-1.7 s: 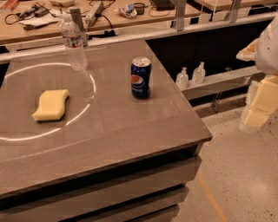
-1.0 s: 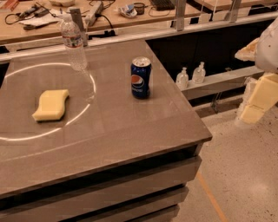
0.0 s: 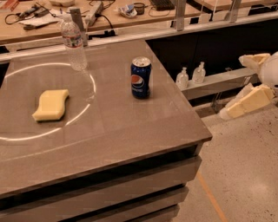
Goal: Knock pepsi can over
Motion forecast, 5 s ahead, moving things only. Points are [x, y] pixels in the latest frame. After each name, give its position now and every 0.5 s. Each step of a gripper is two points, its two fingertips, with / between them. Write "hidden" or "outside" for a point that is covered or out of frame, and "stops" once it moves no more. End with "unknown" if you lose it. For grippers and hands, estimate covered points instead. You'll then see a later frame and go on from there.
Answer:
blue Pepsi can: [141, 78] [141, 78] [141, 78] [141, 78] [141, 78] [141, 78] [141, 78] [141, 78] [141, 78] [141, 78] [133, 80]
robot gripper with yellow fingers: [222, 114]/[240, 59] [217, 108]/[245, 55] [208, 104]/[240, 55] [195, 102]/[228, 57] [179, 96]/[213, 55] [166, 89]/[200, 51] [157, 82]/[190, 47] [148, 80]/[178, 47] [140, 87]/[166, 53] [130, 94]/[151, 56] [119, 101]/[136, 59]

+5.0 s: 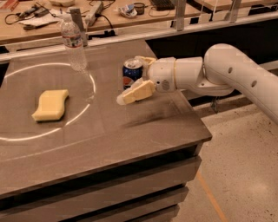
blue Pepsi can: [133, 80] [116, 85] [107, 88] [104, 89] [104, 90] [102, 91] [105, 89] [111, 82] [118, 73] [118, 75] [114, 76]
robot gripper with yellow fingers: [119, 101]/[136, 59] [107, 111]/[116, 61] [101, 116]/[109, 64] [102, 117]/[111, 69] [103, 112]/[111, 77] [101, 107]/[106, 85] [106, 104]/[109, 83] [113, 97]/[116, 74] [119, 88]/[123, 64] [121, 90]/[123, 64] [119, 90]/[118, 64]

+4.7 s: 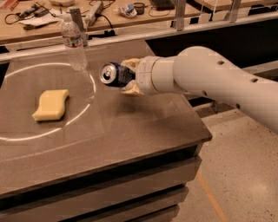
blue Pepsi can: [118, 75] [113, 76] [107, 77] [101, 80] [99, 86] [97, 88] [97, 88] [85, 93] [81, 95] stops
robot gripper with yellow fingers: [122, 91]/[122, 64] [118, 89]/[115, 64] [115, 88]/[108, 64] [112, 90]/[100, 67] [109, 95]/[93, 73] [108, 95]/[91, 75] [109, 96]/[90, 75] [118, 105]/[84, 59] [121, 106]/[89, 49] [121, 104]/[100, 42] [121, 101]/[110, 36]

